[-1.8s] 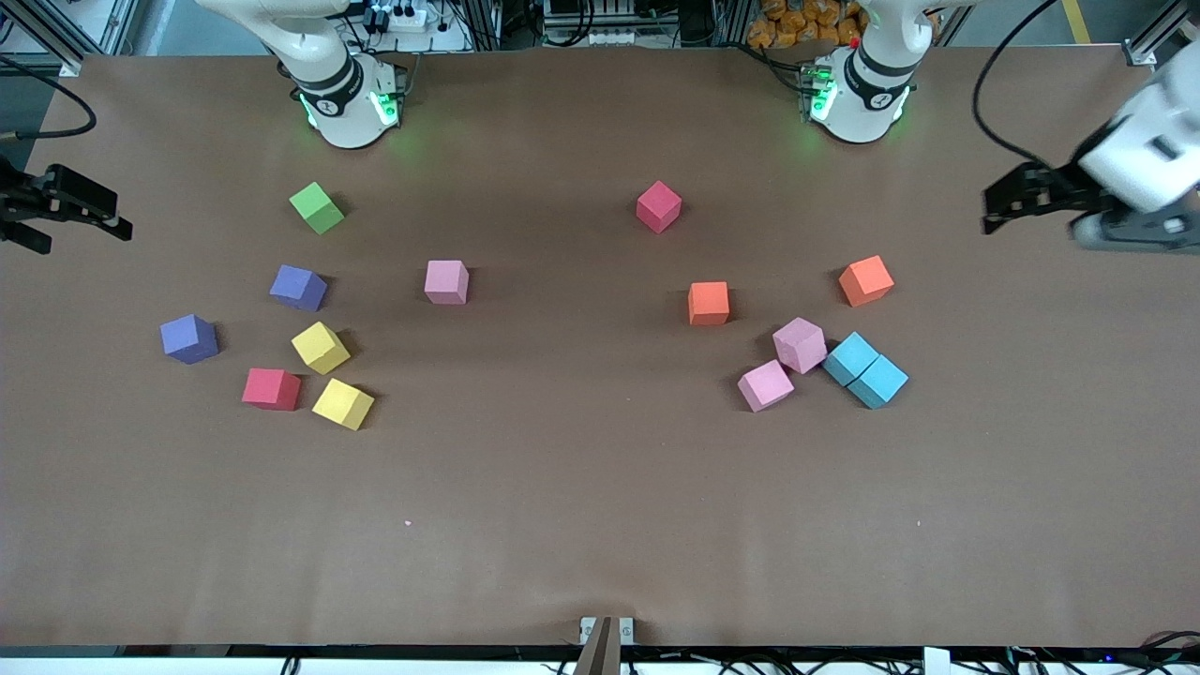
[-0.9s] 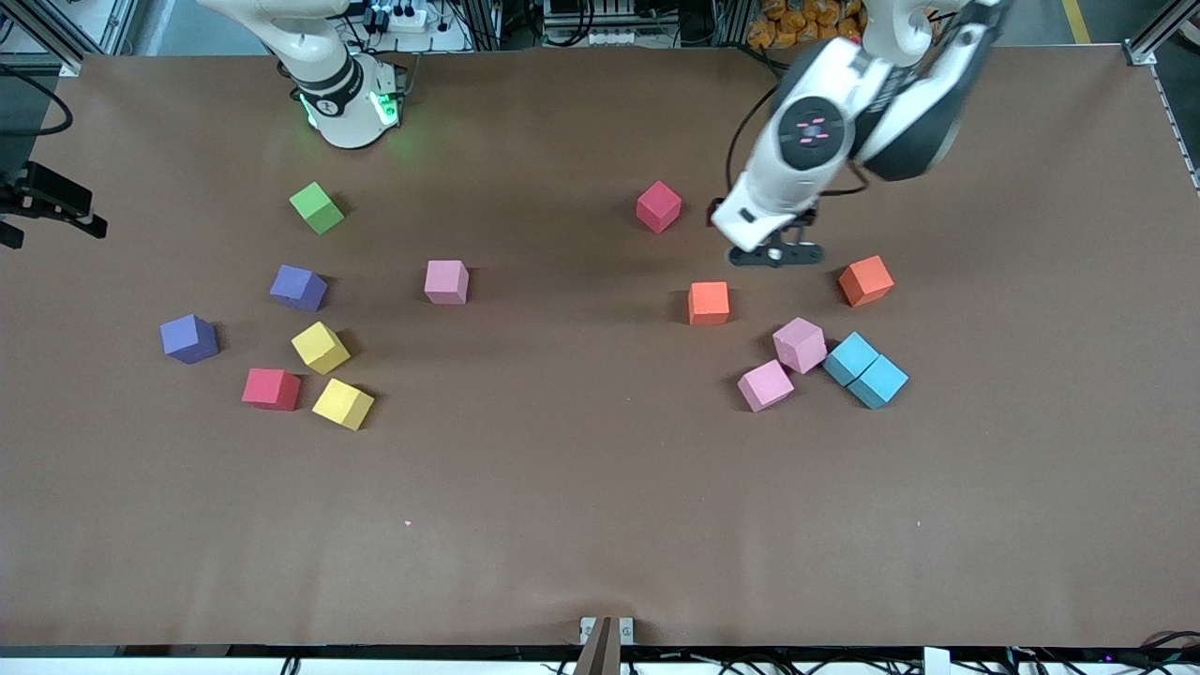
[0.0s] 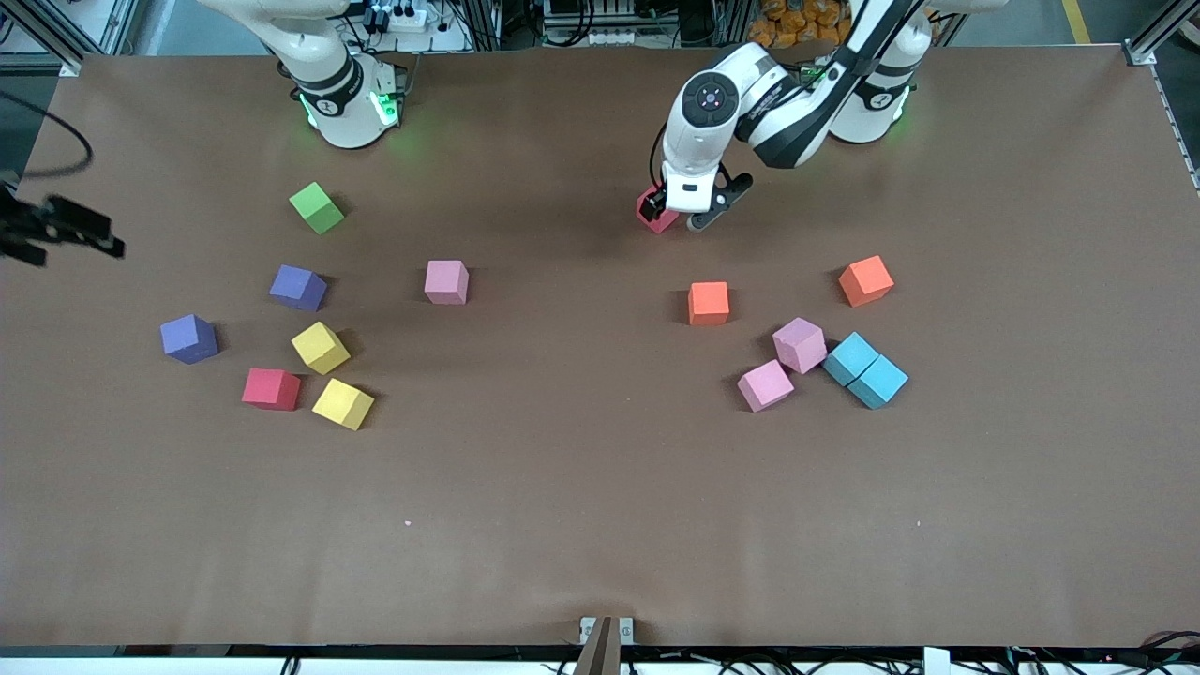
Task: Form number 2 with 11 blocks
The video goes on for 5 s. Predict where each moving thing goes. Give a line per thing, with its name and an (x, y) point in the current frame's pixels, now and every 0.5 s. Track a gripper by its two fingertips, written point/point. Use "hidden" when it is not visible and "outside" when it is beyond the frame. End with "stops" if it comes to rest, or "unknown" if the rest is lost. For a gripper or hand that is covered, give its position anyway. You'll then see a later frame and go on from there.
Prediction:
crimson cube: (658, 206) (658, 206) (658, 206) (658, 208) (653, 211) (648, 221) (624, 226) (606, 211) (607, 204) stops
robot's left gripper: (656, 216)/(690, 186) (652, 216)/(684, 186) (646, 215)/(678, 186) (644, 215)/(676, 187) (646, 209)/(668, 193) (631, 219)/(658, 209) (611, 223)/(640, 221) (593, 202)/(621, 205) (589, 196)/(617, 196) (592, 199)/(620, 199) (583, 204)/(627, 199)
robot's right gripper: (50, 259)/(121, 251) (134, 343)/(194, 336) (203, 367)/(256, 356) (255, 357)/(303, 340) (281, 350)/(327, 333) (284, 355)/(329, 333) (295, 350)/(339, 330) (303, 353)/(346, 333) (313, 352)/(340, 340) (307, 362)/(334, 347) (305, 366)/(326, 345)

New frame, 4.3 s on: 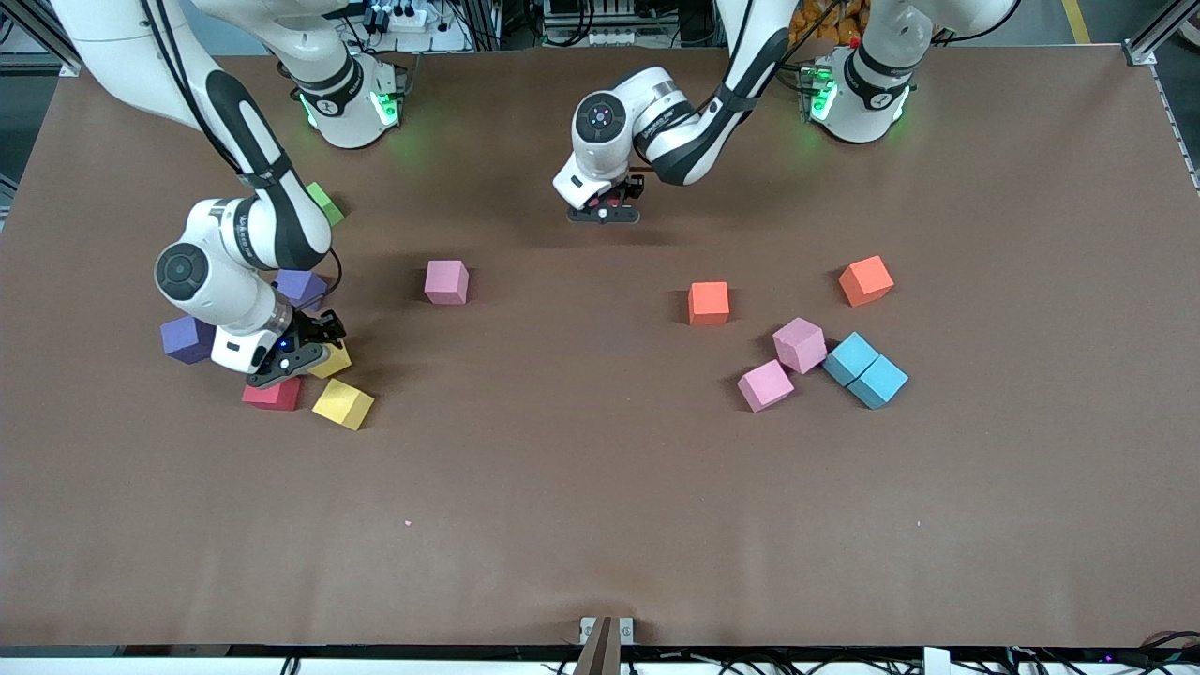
yellow cube: (324, 352) (319, 357) (332, 350) (418, 312) (511, 272) (538, 248) (551, 228) (564, 209) (569, 207) stops
robot's left gripper: (591, 198)/(619, 198) (590, 201)/(622, 199) (586, 192)/(633, 185) (632, 229)/(682, 218) (673, 290)/(723, 281) (680, 305)/(728, 297) (685, 304)/(733, 296) (690, 300)/(737, 291) (691, 303)/(736, 294) (697, 303)/(726, 296) (692, 291)/(716, 273)
robot's right gripper: (310, 358)/(337, 345) (305, 364)/(330, 346) (316, 362)/(332, 336) (428, 327)/(432, 297) (516, 282)/(514, 255) (556, 241)/(553, 215) (558, 230)/(556, 205) (562, 221)/(561, 197) (565, 220)/(563, 196) stops

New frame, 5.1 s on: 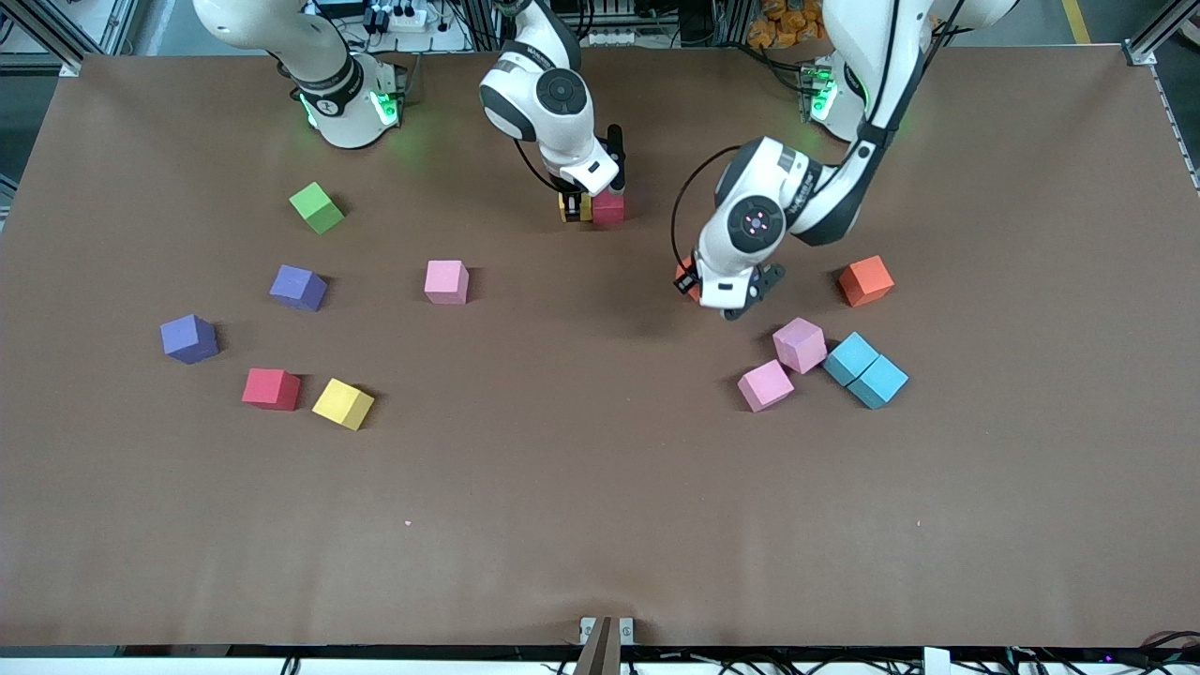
orange cube: (696, 281) (689, 250) (674, 230) (664, 217) (654, 207) (644, 199) stops
robot's left gripper: (687, 282)/(709, 263) (681, 257)/(696, 232) (664, 234)/(671, 206) (662, 234)/(663, 206) (652, 218)/(650, 191) (641, 211)/(640, 183) (639, 213)/(638, 185) (638, 212)/(637, 185) (636, 213)/(635, 186) (635, 218)/(634, 175) (624, 206)/(626, 163)
robot's right gripper: (573, 215)/(572, 191) (574, 222)/(572, 181) (556, 214)/(557, 170) (503, 257)/(517, 209) (403, 338)/(440, 297) (397, 326)/(446, 310) (431, 289)/(479, 285) (435, 277)/(482, 274) (418, 280)/(465, 274) (414, 283)/(460, 279) (424, 282)/(469, 279)

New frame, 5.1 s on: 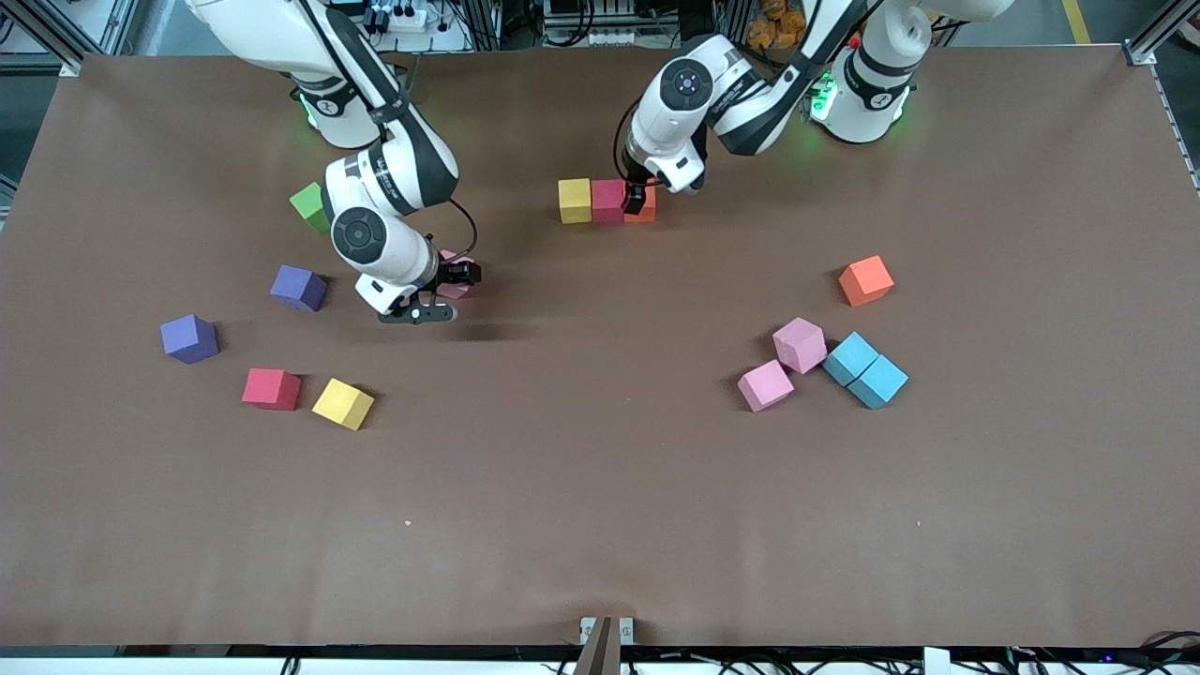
pink cube: (452, 276) (448, 279) (449, 280) (450, 281) (451, 281) (454, 282) (489, 292) (581, 271) hidden hidden hidden
pink cube: (765, 386) (765, 386) (765, 386) (765, 386) (764, 386) (763, 386) (767, 386) (769, 395) (771, 388) (775, 374) (783, 340)
robot's left gripper: (627, 207)/(630, 163) (660, 255)/(678, 211) (725, 317)/(757, 283) (751, 370)/(784, 336) (756, 390)/(793, 360) (747, 394)/(785, 366) (749, 392)/(785, 368) (754, 401)/(780, 383) (757, 399)/(785, 381) (758, 379)/(789, 360) (770, 347)/(803, 328)
robot's right gripper: (424, 282)/(470, 280) (424, 282)/(470, 280) (429, 279)/(475, 275) (425, 280)/(471, 274) (425, 281)/(471, 275) (436, 282)/(465, 278) (470, 287)/(499, 284) (564, 265)/(593, 265) (616, 247)/(643, 246) (625, 231)/(652, 229) (631, 234)/(657, 232)

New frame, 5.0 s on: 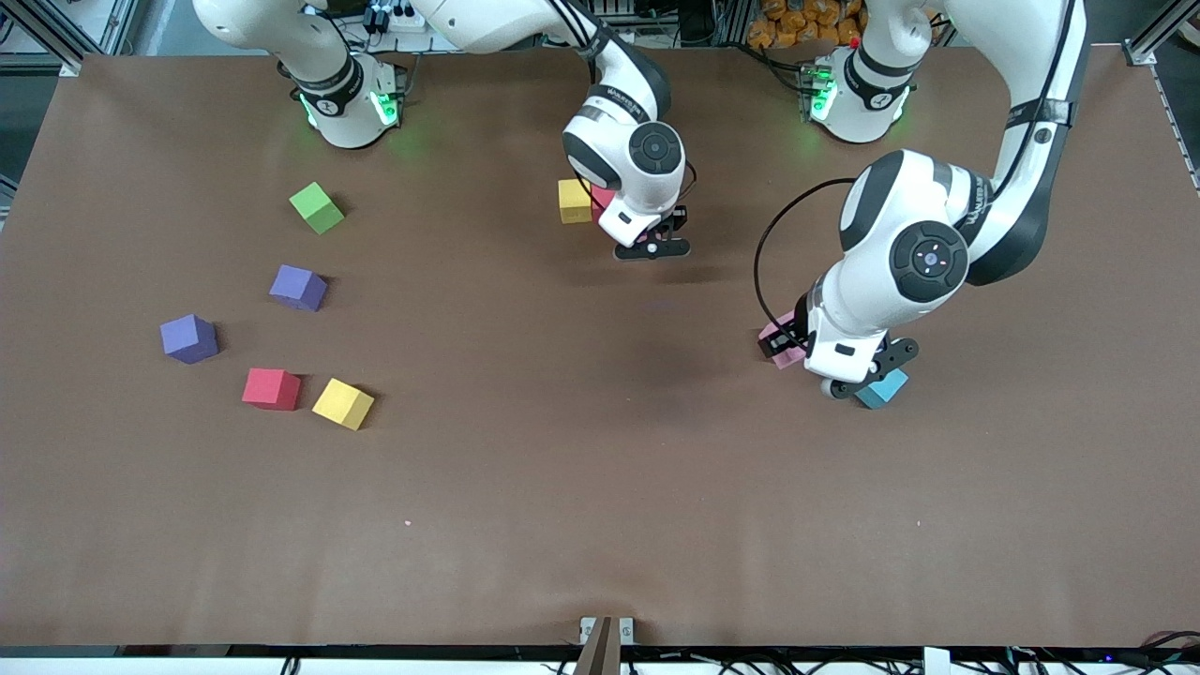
pink cube: (784, 337) (788, 322) (765, 309) (746, 305) (728, 302) (709, 299) (688, 288) (665, 277) (651, 269) (648, 268) (643, 263)
robot's left gripper: (771, 346)/(804, 327) (776, 330)/(810, 311) (747, 312)/(783, 295) (740, 303)/(775, 287) (727, 297)/(761, 283) (695, 297)/(727, 286) (655, 273)/(686, 268) (639, 267)/(670, 264) (639, 268)/(670, 265) (635, 265)/(665, 261) (632, 261)/(662, 258)
robot's right gripper: (631, 234)/(657, 232) (631, 233)/(657, 230) (632, 232)/(658, 230) (624, 236)/(664, 232) (601, 243)/(652, 243) (476, 312)/(528, 331) (348, 378)/(391, 408) (335, 391)/(383, 406) (306, 394)/(355, 406) (320, 391)/(363, 407) (330, 395)/(360, 406)

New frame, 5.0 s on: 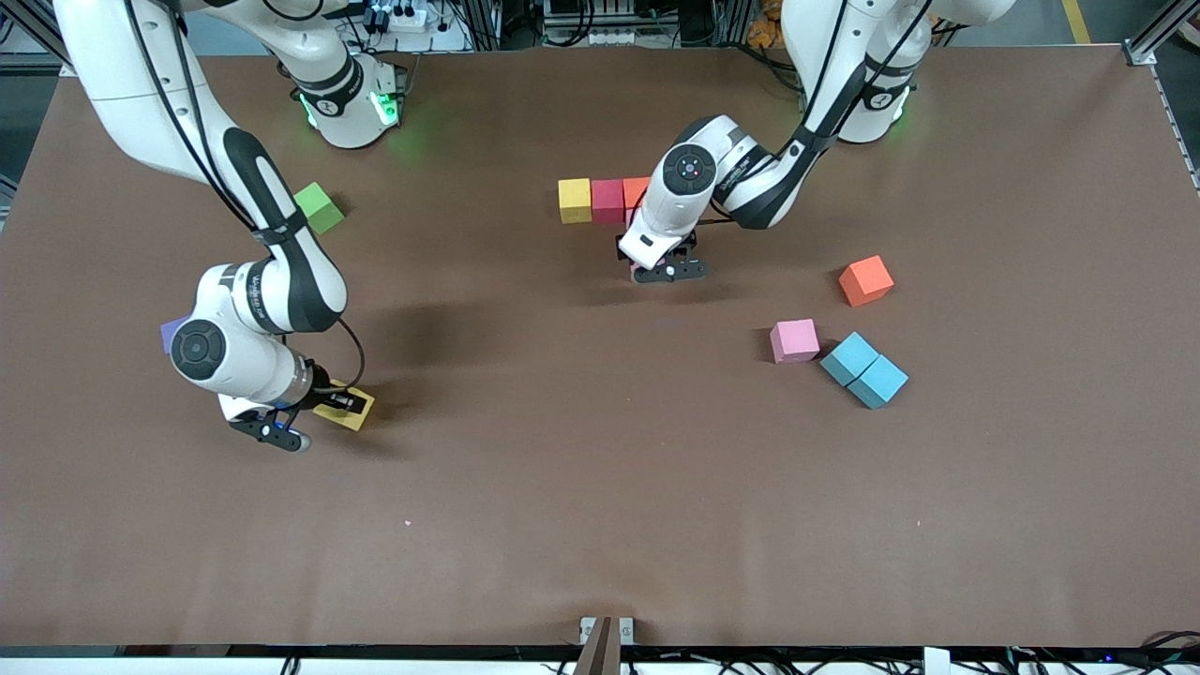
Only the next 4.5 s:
yellow cube: (343, 405) (345, 397) (400, 360) (485, 311) (554, 288) (582, 285) (593, 276) (604, 268) stops
robot's left gripper: (632, 261)/(662, 258) (621, 263)/(666, 258) (610, 266)/(659, 260) (691, 311)/(741, 303) (741, 336)/(789, 328) (776, 342)/(824, 336) (777, 335)/(825, 329) (779, 335)/(826, 328) (786, 336)/(824, 330) (788, 343)/(819, 338)
robot's right gripper: (331, 395)/(359, 406) (333, 394)/(359, 394) (374, 364)/(399, 350) (472, 320)/(491, 298) (543, 293)/(552, 269) (578, 295)/(580, 271) (592, 285)/(590, 262) (600, 276)/(597, 253) (600, 280)/(596, 248) (602, 285)/(597, 243)

